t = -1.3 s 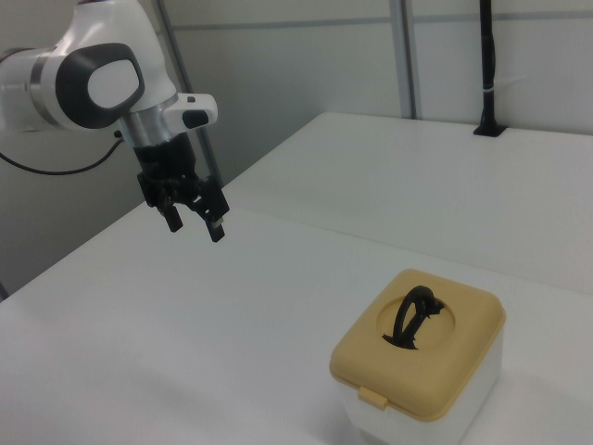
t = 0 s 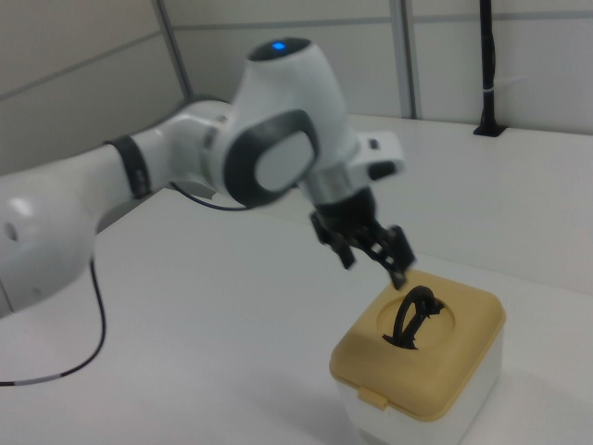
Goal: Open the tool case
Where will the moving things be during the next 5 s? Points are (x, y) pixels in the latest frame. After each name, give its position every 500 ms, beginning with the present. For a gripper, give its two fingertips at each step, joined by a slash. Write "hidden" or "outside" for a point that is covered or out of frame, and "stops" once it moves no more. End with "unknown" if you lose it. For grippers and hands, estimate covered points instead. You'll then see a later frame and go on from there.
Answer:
tan tool case lid with black handle: (418, 344) (418, 344) (418, 344) (418, 342) (397, 325) (338, 281) (283, 275) (254, 301) (264, 322) (271, 328) (274, 331)
gripper: (401, 285)/(354, 268) (441, 304)/(388, 291) (432, 324)/(393, 313) (416, 326)/(407, 323) (418, 310)/(413, 309) (363, 259)/(359, 258) (263, 247)/(260, 246) (244, 290)/(241, 289) (262, 315)/(259, 315) (274, 313)/(263, 310) (272, 282)/(242, 275)

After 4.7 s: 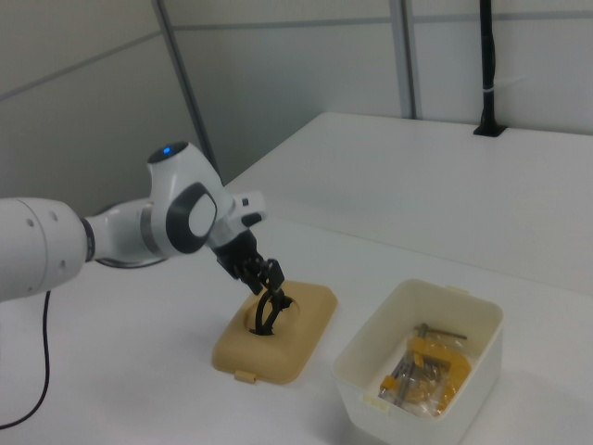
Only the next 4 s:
gripper: (281, 300)/(263, 296) (263, 272)/(226, 264) (270, 251)/(228, 243) (287, 256)/(244, 245) (294, 260)/(251, 247) (296, 267)/(254, 253) (295, 267)/(253, 253) (292, 265)/(251, 251) (289, 264)/(248, 249)

